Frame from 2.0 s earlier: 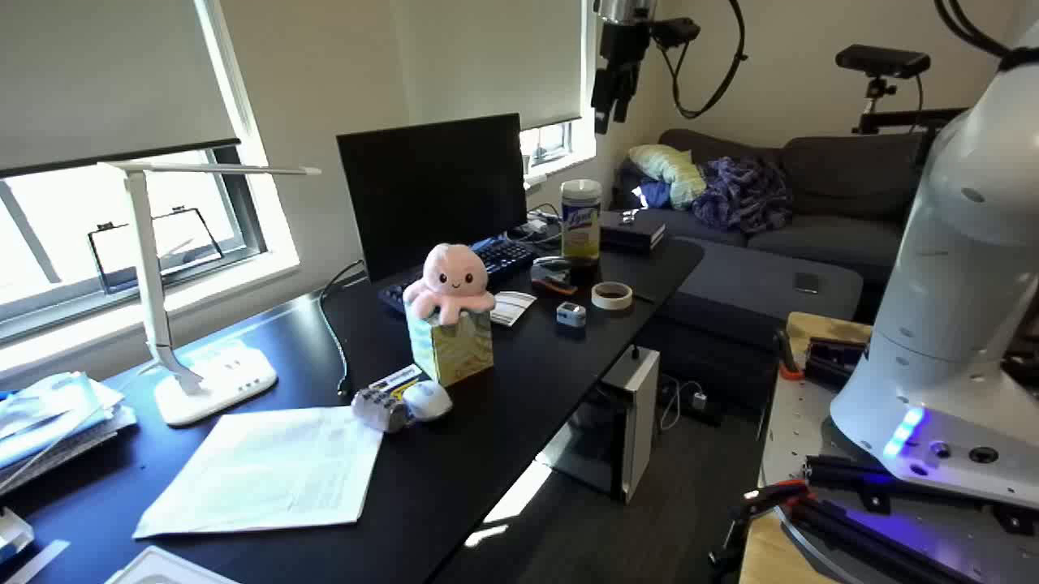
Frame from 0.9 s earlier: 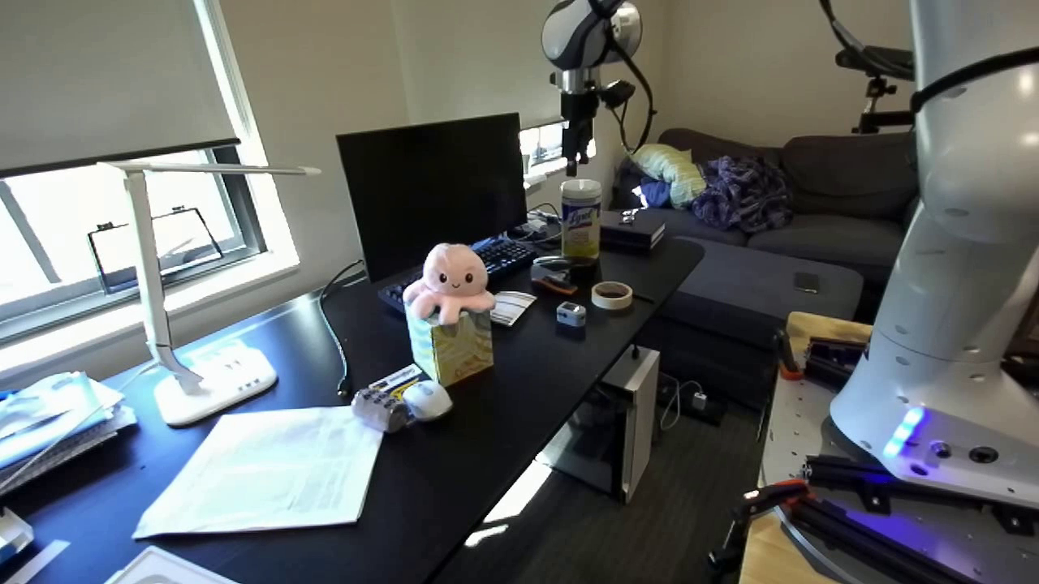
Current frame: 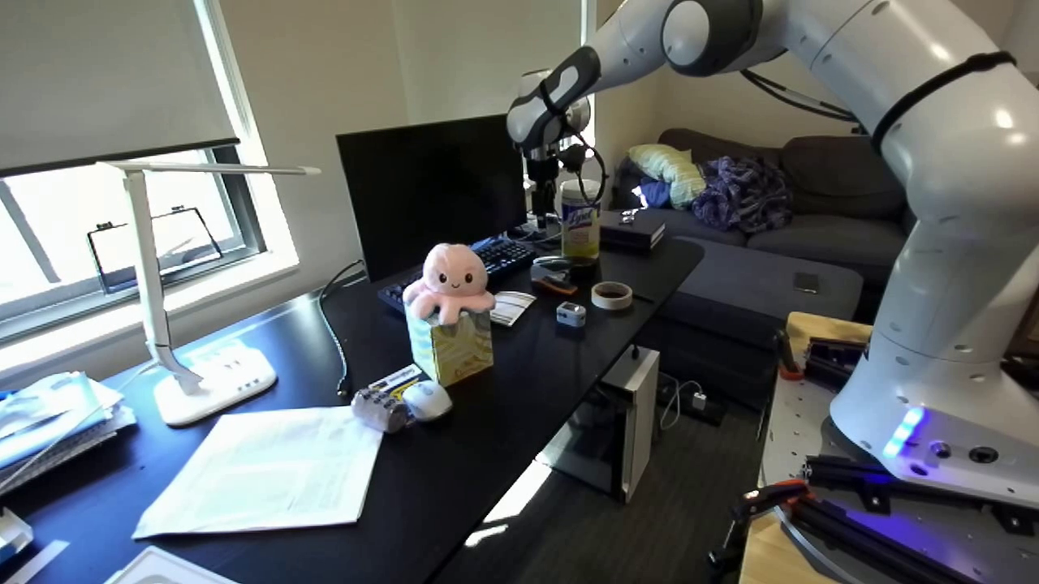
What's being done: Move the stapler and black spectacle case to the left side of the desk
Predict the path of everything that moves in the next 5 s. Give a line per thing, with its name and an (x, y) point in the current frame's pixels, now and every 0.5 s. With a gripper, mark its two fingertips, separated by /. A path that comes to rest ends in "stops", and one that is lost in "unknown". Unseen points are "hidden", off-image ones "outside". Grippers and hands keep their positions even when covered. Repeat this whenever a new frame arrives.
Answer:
grey and orange stapler: (552, 276) (552, 276) (552, 276) (552, 276) (552, 276) (552, 276) (552, 276) (553, 276) (555, 276) (560, 267) (553, 241)
gripper: (551, 213)/(543, 227) (557, 226)/(540, 238) (557, 230)/(536, 241) (575, 243)/(546, 254) (581, 245)/(551, 257) (567, 242)/(545, 262) (556, 256)/(536, 276) (546, 265)/(535, 276) (545, 265)/(537, 273) (550, 258)/(542, 266) (540, 228)/(535, 239)

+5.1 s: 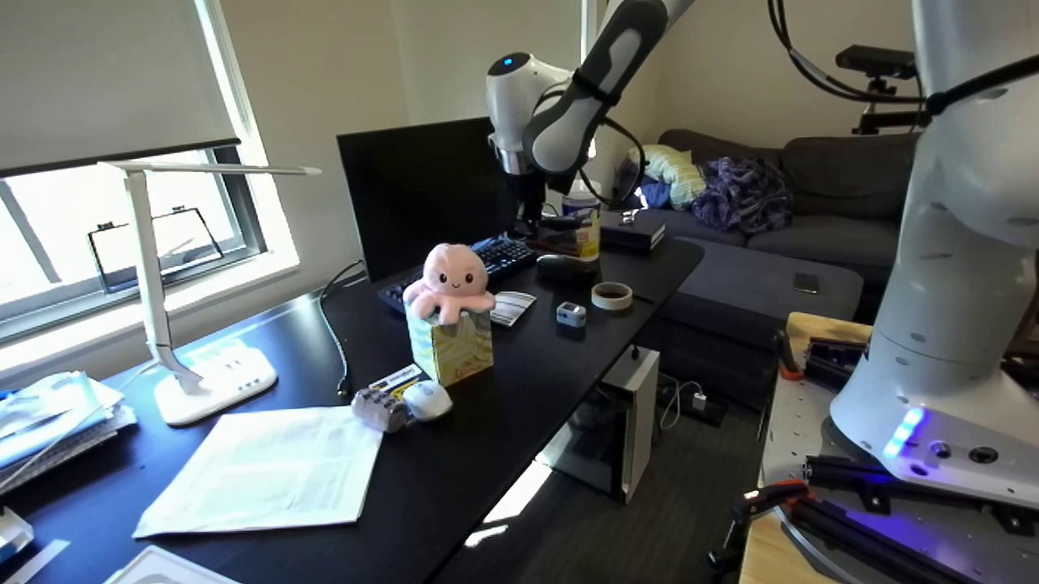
grey and orange stapler: (552, 237) (545, 251) (532, 287) (512, 328) (491, 369) (485, 380) stops
yellow patterned tissue box: (450, 342) (450, 342) (450, 342) (440, 344) (431, 347) stops
gripper: (537, 226)/(532, 238) (524, 233)/(521, 247) (513, 280)/(513, 295) (496, 334)/(503, 351) (458, 379)/(468, 395) (459, 382)/(475, 401) (453, 365)/(479, 397) (474, 336)/(492, 371) (554, 271)/(557, 302) (624, 191)/(610, 213) (630, 188)/(610, 206)

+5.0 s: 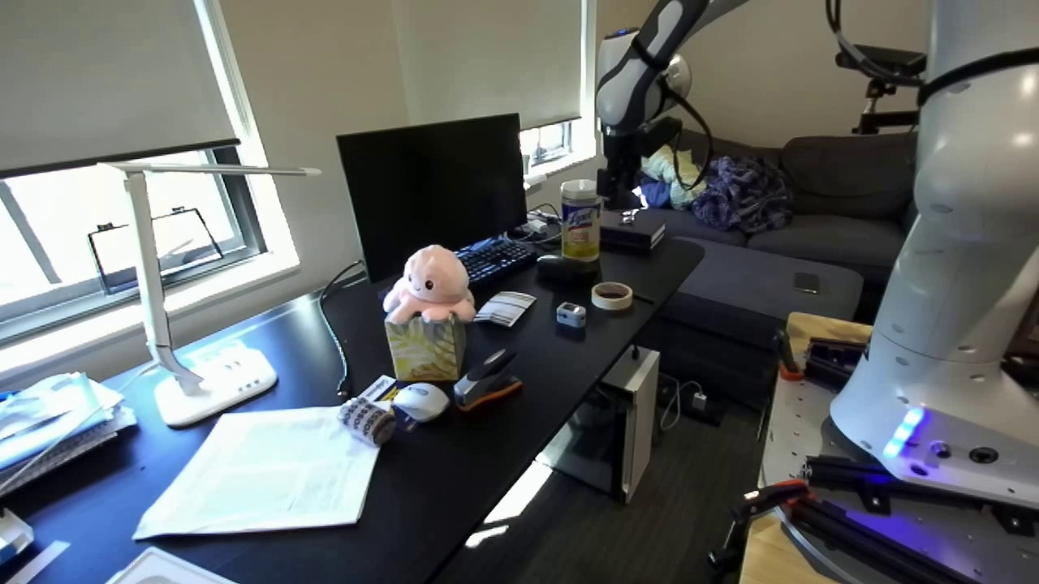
black spectacle case: (568, 269) (568, 269) (568, 269) (568, 269) (568, 269) (568, 264) (571, 249) (571, 261) (570, 278) (542, 323) (520, 360)
gripper: (630, 188)/(610, 206) (586, 226)/(570, 243) (567, 244)/(553, 262) (568, 254)/(553, 271) (564, 262)/(552, 275) (562, 259)/(552, 272) (564, 240)/(559, 257) (565, 249)/(564, 271) (560, 267)/(564, 293) (520, 320)/(523, 352) (512, 339)/(513, 375)

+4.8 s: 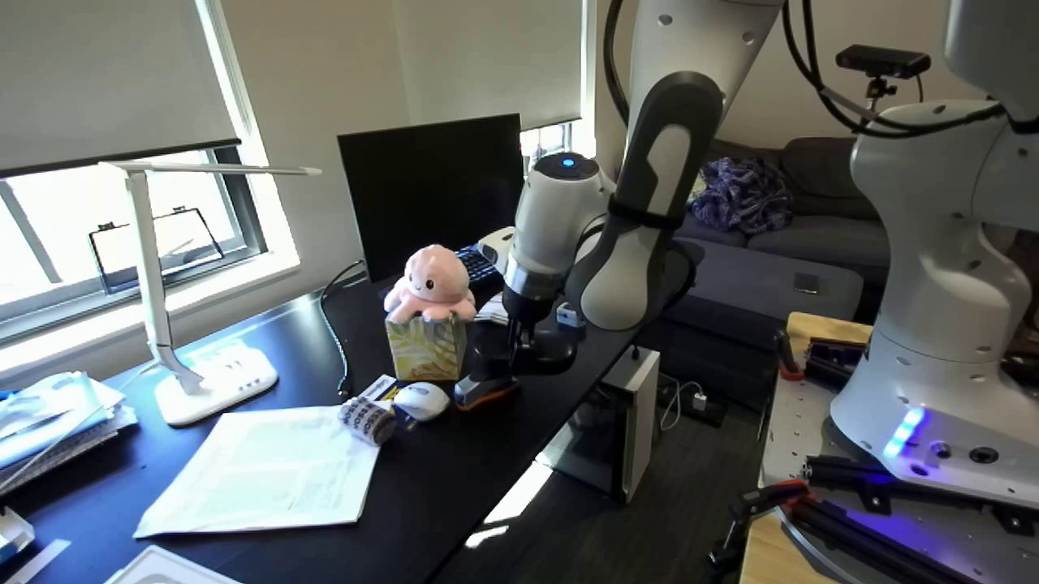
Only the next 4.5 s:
black spectacle case: (524, 350) (512, 374) (495, 409) (480, 430) (455, 432) (435, 423) (432, 412) (438, 418) stops
gripper: (511, 337)/(512, 371) (499, 355)/(507, 394) (475, 397)/(499, 439) (460, 431)/(497, 466) (431, 427)/(467, 457) (416, 414)/(459, 450) (412, 370)/(451, 408) (426, 360)/(463, 399) (473, 282)/(494, 321) (564, 229)/(571, 262)

